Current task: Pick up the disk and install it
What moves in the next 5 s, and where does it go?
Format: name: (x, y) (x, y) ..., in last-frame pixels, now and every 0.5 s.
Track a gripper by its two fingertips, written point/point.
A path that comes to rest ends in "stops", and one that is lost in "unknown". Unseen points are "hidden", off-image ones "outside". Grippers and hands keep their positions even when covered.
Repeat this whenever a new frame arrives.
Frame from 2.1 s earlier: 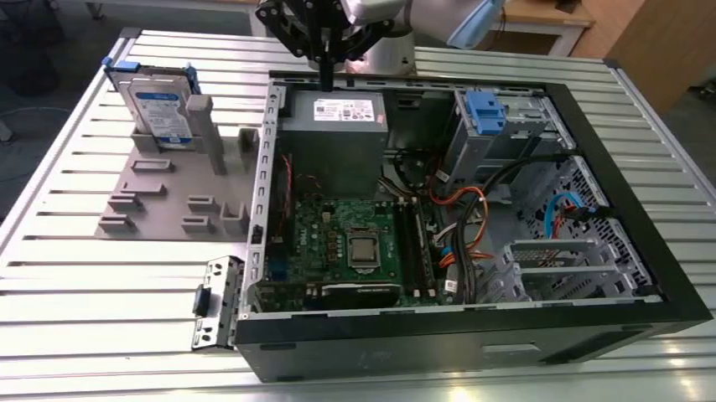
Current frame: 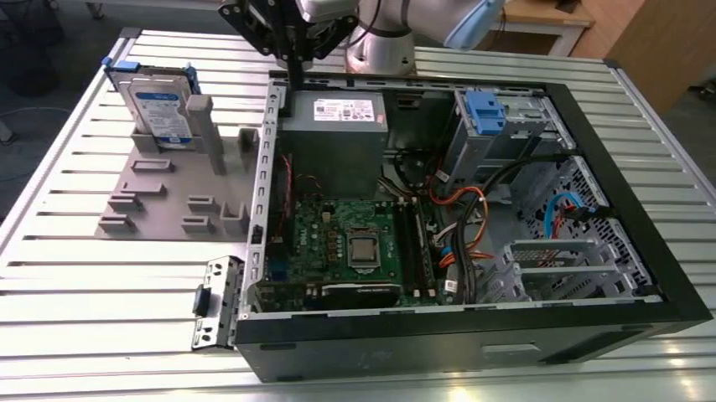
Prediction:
gripper: (299, 85)/(299, 85) (293, 85)/(293, 85) (287, 84)/(287, 84) (281, 84)/(281, 84) (277, 84)/(277, 84) (273, 84)/(273, 84) (268, 84)/(268, 84) (262, 84)/(262, 84) (257, 84)/(257, 84) (252, 84)/(252, 84) (247, 84)/(247, 84)

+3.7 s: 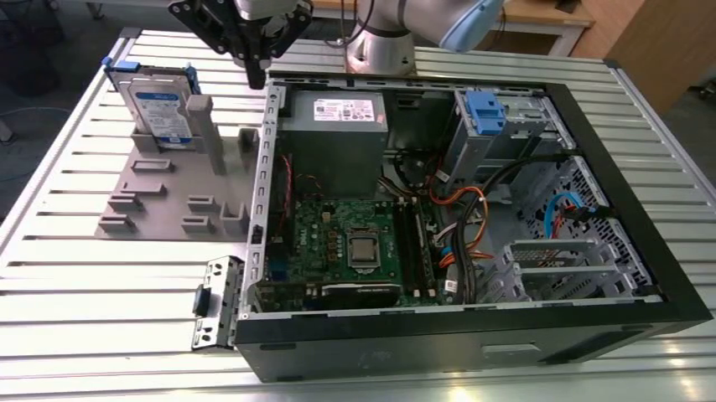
gripper: (260, 84)/(260, 84) (255, 84)/(255, 84) (250, 84)/(250, 84) (245, 84)/(245, 84) (241, 85)/(240, 85) (237, 86)/(237, 86) (232, 89)/(232, 89) (223, 89)/(223, 89) (215, 88)/(215, 88) (209, 88)/(209, 88) (204, 89)/(204, 89)

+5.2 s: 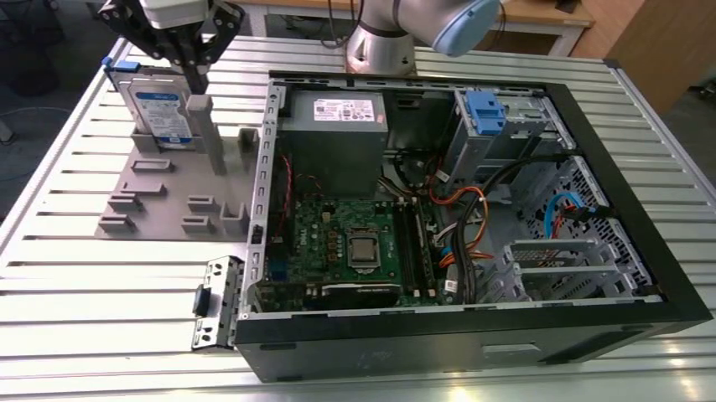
gripper: (202, 89)/(202, 89) (197, 89)/(197, 89) (192, 90)/(192, 89) (186, 89)/(186, 89) (181, 89)/(181, 89) (176, 89)/(176, 89) (172, 88)/(172, 88) (169, 87)/(169, 87) (168, 85)/(168, 85) (168, 82)/(168, 82) (171, 72)/(171, 72)

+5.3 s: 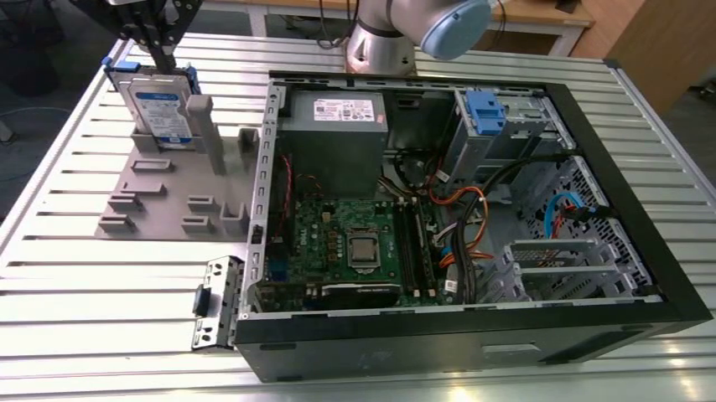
gripper: (169, 69)/(169, 69) (160, 70)/(160, 70) (154, 75)/(154, 75) (151, 78)/(151, 78) (151, 80)/(151, 80) stops

